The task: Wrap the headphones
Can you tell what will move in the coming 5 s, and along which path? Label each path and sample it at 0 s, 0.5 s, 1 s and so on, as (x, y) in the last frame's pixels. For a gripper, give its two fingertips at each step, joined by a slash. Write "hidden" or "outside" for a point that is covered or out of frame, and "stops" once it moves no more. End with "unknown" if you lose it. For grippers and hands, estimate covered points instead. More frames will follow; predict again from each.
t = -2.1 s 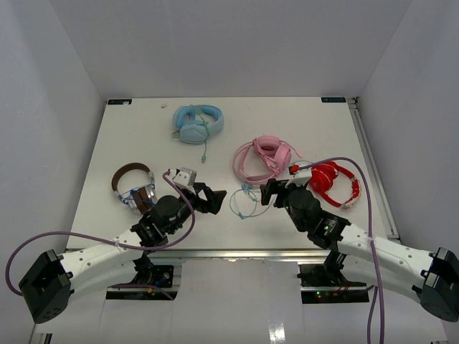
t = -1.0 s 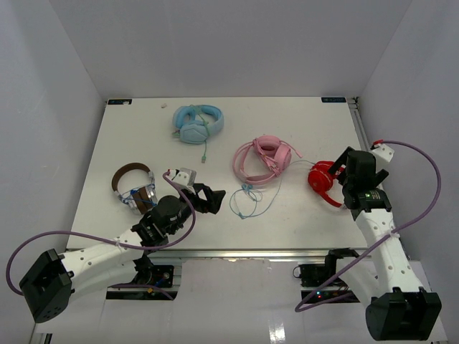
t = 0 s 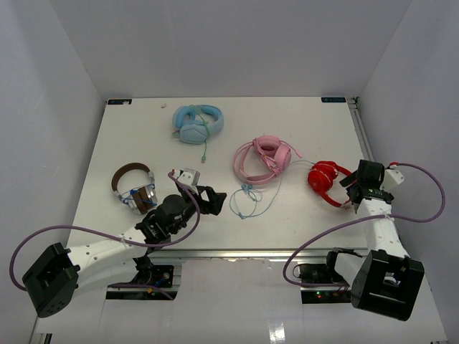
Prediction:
red headphones with light blue cable: (334, 184) (334, 184) (333, 179) (347, 148) (319, 151) (295, 164) (284, 185) (291, 202) (298, 209) (294, 223) (291, 226)
robot's left gripper: (205, 187)/(225, 193) (204, 185)/(225, 192) (204, 184)/(224, 190) (204, 183)/(224, 190) (203, 184)/(223, 191) (203, 185)/(222, 193) (216, 165)/(229, 181) (238, 170)/(245, 195) (253, 168)/(256, 195) (269, 170)/(271, 195) (280, 173)/(282, 197)
robot's right gripper: (350, 186)/(364, 205) (346, 189)/(359, 206) (353, 195)/(354, 197) (373, 168)/(373, 169) (338, 141)/(339, 141) (320, 141)/(321, 140) (300, 153)/(300, 152) (292, 165)/(292, 164) (286, 170)/(285, 169) (279, 181)/(279, 181) (278, 184)/(278, 183)

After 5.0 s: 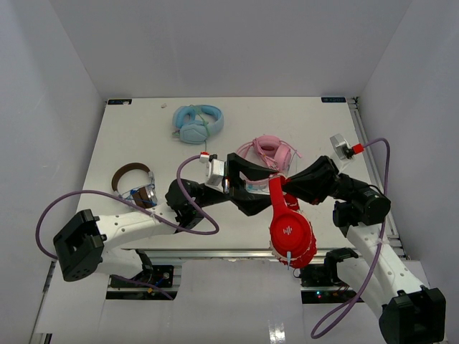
red headphones with light blue cable: (291, 226) (290, 229) (280, 229) (273, 229) (277, 224) (276, 221) (275, 219) (271, 221) (272, 231) (277, 233) (277, 234)
robot's left gripper: (280, 173)/(282, 197) (284, 179)/(285, 192) (286, 182)/(286, 185) (273, 182)/(274, 184) (268, 181)/(269, 183) (268, 179)/(268, 181) (262, 177)/(263, 178) (262, 178)/(264, 182) (251, 178)/(260, 197) (260, 185)/(266, 205) (267, 187)/(271, 205)
robot's right gripper: (278, 184)/(278, 183) (277, 187)/(276, 187) (276, 187)/(275, 185) (270, 188)/(269, 174) (265, 192)/(266, 180) (261, 198)/(260, 187) (260, 200)/(260, 194) (260, 197)/(260, 197) (261, 199)/(260, 198) stops

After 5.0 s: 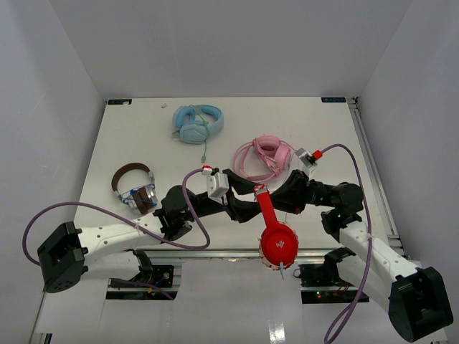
red headphones with light blue cable: (278, 234) (276, 235) (279, 237) (271, 233) (263, 207) (237, 174) (217, 152) (214, 144) (213, 143) (218, 150) (228, 170)
robot's left gripper: (267, 187)/(271, 205) (269, 194)/(269, 195) (272, 193)/(274, 207) (272, 194)/(272, 194) (237, 174)/(237, 174) (203, 165)/(203, 166) (182, 149)/(182, 149) (181, 145)/(181, 145) (179, 136)/(179, 136) (184, 139)/(184, 139) (200, 147)/(200, 148)
robot's right gripper: (261, 202)/(261, 201) (262, 204)/(262, 203) (262, 204)/(262, 204) (262, 204)/(259, 198) (264, 163)/(278, 158) (281, 153)/(300, 150) (269, 174)/(282, 160) (246, 186)/(258, 171) (250, 194)/(256, 186) (247, 195)/(250, 191) (244, 196)/(244, 196)

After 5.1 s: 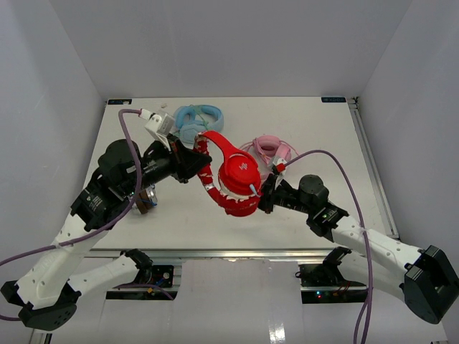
red headphones with light blue cable: (230, 176) (231, 214) (232, 226) (233, 210) (226, 198) (222, 183) (221, 166) (217, 150) (214, 146) (211, 142) (209, 140)
robot's left gripper: (210, 156)/(211, 156) (219, 192)/(220, 192) (223, 203)/(223, 203) (209, 195)/(209, 196) (201, 186)/(201, 186) (198, 176)/(199, 176) (194, 168)/(194, 168) (190, 158)/(191, 158) (188, 155)/(189, 155) (189, 154)/(190, 153) (188, 151)/(189, 150)
robot's right gripper: (242, 196)/(242, 196) (236, 186)/(236, 185) (232, 174)/(232, 173) (238, 167)/(238, 167) (236, 171)/(236, 171) (220, 187)/(220, 187) (210, 199)/(210, 198) (209, 205)/(209, 204) (217, 204)/(217, 204) (220, 204)/(222, 202) (213, 214)/(218, 206)

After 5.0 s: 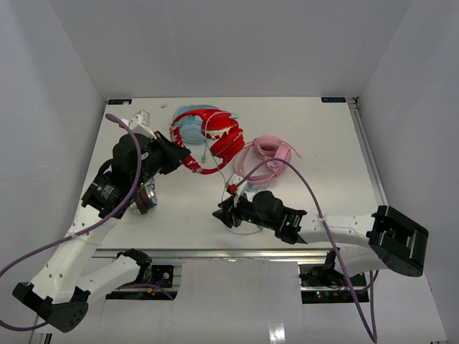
red headphones with light blue cable: (209, 140) (208, 140) (207, 140) (206, 141) (208, 163) (209, 184) (206, 188) (213, 213) (223, 206) (228, 200) (232, 195)
robot's left gripper: (188, 151)/(189, 151) (188, 151)/(188, 151) (187, 151)/(187, 150) (187, 153)/(188, 152) (189, 165)/(190, 165) (185, 174)/(186, 174) (184, 176)/(185, 176) (200, 191)/(200, 191) (206, 192)/(206, 192) (208, 189)/(208, 189) (217, 191)/(217, 191)
robot's right gripper: (212, 213)/(218, 205) (214, 216)/(219, 208) (216, 219)/(220, 212) (225, 216)/(225, 216) (236, 200)/(237, 200) (250, 173)/(250, 173) (260, 163)/(260, 163) (256, 153)/(256, 152) (250, 125)/(250, 124) (241, 125)/(242, 125) (227, 125)/(227, 125)

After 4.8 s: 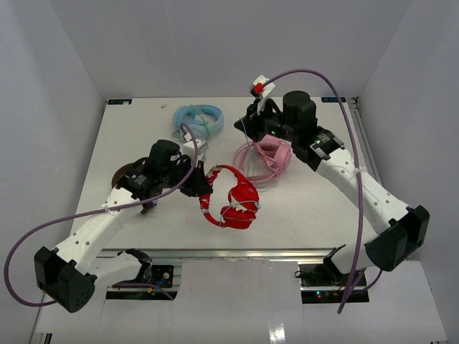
red headphones with light blue cable: (232, 199) (232, 191) (221, 180) (211, 169) (208, 165) (207, 163) (206, 158) (204, 150) (200, 144) (197, 142) (192, 143)
robot's left gripper: (212, 190)/(213, 190) (212, 190)/(212, 190) (191, 180)/(191, 180) (177, 173)/(177, 173) (174, 170)/(174, 170) (174, 168)/(174, 168) (172, 165)/(173, 164) (171, 161)/(171, 161) (167, 156)/(168, 156) (163, 155)/(164, 154) (156, 155)/(157, 154)
robot's right gripper: (234, 124)/(234, 124) (223, 129)/(223, 129) (225, 139)/(226, 139) (220, 169)/(220, 169) (214, 193)/(214, 193) (209, 206)/(209, 206) (209, 209)/(209, 208) (207, 216)/(206, 213) (205, 219)/(205, 215) (205, 223)/(205, 215) (205, 221)/(207, 212)

